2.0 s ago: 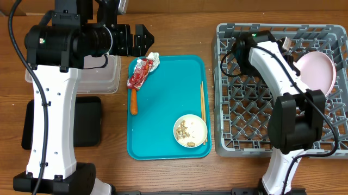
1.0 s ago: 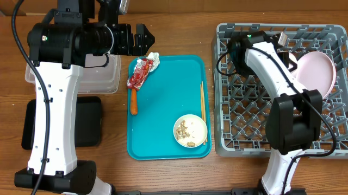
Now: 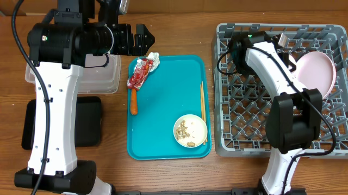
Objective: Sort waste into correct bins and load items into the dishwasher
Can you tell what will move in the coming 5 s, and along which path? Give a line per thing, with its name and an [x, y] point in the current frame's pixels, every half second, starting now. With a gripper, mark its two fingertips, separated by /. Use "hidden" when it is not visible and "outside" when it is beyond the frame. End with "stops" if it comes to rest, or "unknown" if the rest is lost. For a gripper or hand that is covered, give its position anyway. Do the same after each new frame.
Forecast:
pink bowl: [284, 66] [284, 66] [284, 68] [277, 71] [270, 74] hidden hidden [259, 84] stops
robot's left gripper: [125, 40]/[153, 39] [125, 40]/[153, 40] [125, 43]/[153, 42] [125, 44]/[153, 44] [125, 44]/[153, 44] [125, 44]/[153, 44] [127, 57]/[155, 58] [152, 97]/[172, 99] [168, 113]/[180, 116] [168, 122]/[176, 124] [174, 112]/[183, 114]
robot's right gripper: [295, 68]/[295, 68] [296, 69]/[296, 69] [300, 72]/[300, 72] [292, 72]/[293, 72] [268, 81]/[280, 77] [263, 74]/[279, 71] [259, 40]/[294, 53] [268, 38]/[302, 57] [267, 42]/[301, 61] [267, 47]/[301, 65] [267, 48]/[301, 66]

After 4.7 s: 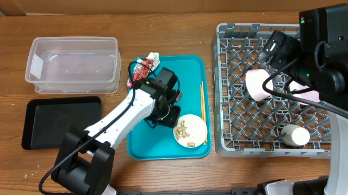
white bowl: [190, 131] [190, 131] [178, 124] [160, 115] [160, 115] [161, 114] [161, 112] [160, 110] [159, 108] [159, 106] [159, 105]
robot's left gripper: [169, 122]/[177, 124] [177, 115]/[185, 118] [165, 121]/[167, 121] [141, 103]/[154, 106] [175, 109]/[180, 110] [173, 113]/[181, 113] [172, 116]/[173, 116] [171, 110]/[178, 111] [166, 113]/[173, 115] [172, 107]/[177, 108] [171, 108]/[172, 108]

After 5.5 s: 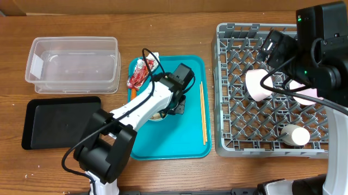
white bowl: [157, 106] [120, 102] [92, 116] [85, 118] [78, 120] [71, 121] [69, 121] [69, 109] [106, 81] [191, 61] [242, 61]
robot's left gripper: [169, 109]/[169, 109] [146, 94]/[146, 94] [108, 103]/[109, 103] [91, 113]/[91, 113] [77, 116]/[77, 116] [73, 116]/[73, 116] [72, 116]/[72, 116] [69, 113]/[69, 113] [111, 75]/[111, 75] [206, 60]/[206, 60] [257, 61]/[257, 61]
robot's right gripper: [264, 48]/[297, 66] [264, 48]/[297, 66] [264, 48]/[297, 66] [264, 48]/[297, 66] [264, 48]/[297, 66] [264, 48]/[297, 66] [264, 48]/[297, 66] [264, 48]/[297, 66] [266, 46]/[299, 65] [285, 42]/[316, 65] [284, 45]/[314, 68]

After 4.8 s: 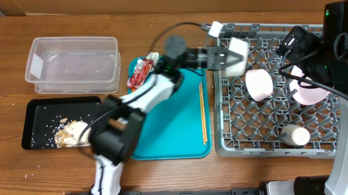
white bowl: [237, 57] [251, 66] [244, 64] [238, 56] [244, 41] [254, 45] [256, 45] [257, 50] [250, 42] [244, 33] [245, 33]
robot's left gripper: [246, 58]/[246, 58] [254, 62]/[254, 62] [246, 57]/[246, 56] [242, 49]/[242, 49] [249, 35]/[249, 35] [262, 45]/[262, 45] [264, 46]/[264, 46] [264, 53]/[265, 53] [250, 27]/[259, 26] [247, 26]/[256, 23] [251, 23]/[257, 22]

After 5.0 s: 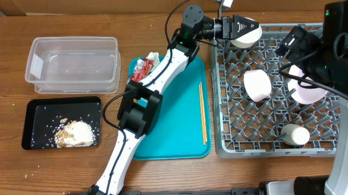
white bowl: [245, 33] [245, 33] [245, 33] [245, 33] [245, 33] [244, 33] [244, 33] [244, 33] [250, 35] [266, 43] [260, 46]
robot's left gripper: [250, 24]/[257, 23] [236, 10]/[243, 2] [206, 22]/[230, 18] [230, 12]/[252, 21] [188, 30]/[213, 34] [138, 27]/[168, 26] [135, 26]/[165, 24] stops
robot's right gripper: [284, 45]/[315, 68] [284, 45]/[315, 68] [284, 45]/[314, 68] [283, 45]/[314, 68] [269, 19]/[294, 38] [241, 40]/[258, 52] [248, 42]/[259, 50] [251, 44]/[257, 49] [256, 46]/[256, 46] [288, 49]/[289, 49] [281, 44]/[281, 44]

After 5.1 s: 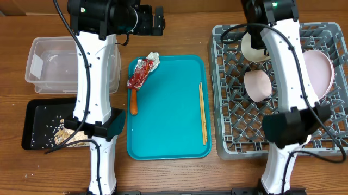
white bowl: [257, 47] hidden hidden [262, 49] [269, 48] [269, 48] [262, 48] [260, 49] [264, 49] [266, 47] [264, 46]
robot's right gripper: [279, 41]/[279, 41] [303, 16]/[304, 16] [279, 33]/[279, 33] [277, 41]/[277, 41] [281, 49]/[281, 49] [276, 48]/[277, 48] [263, 52]/[268, 49] [266, 48]/[266, 48] [274, 44]/[274, 44] [272, 43]/[273, 43] [274, 41]/[274, 41]

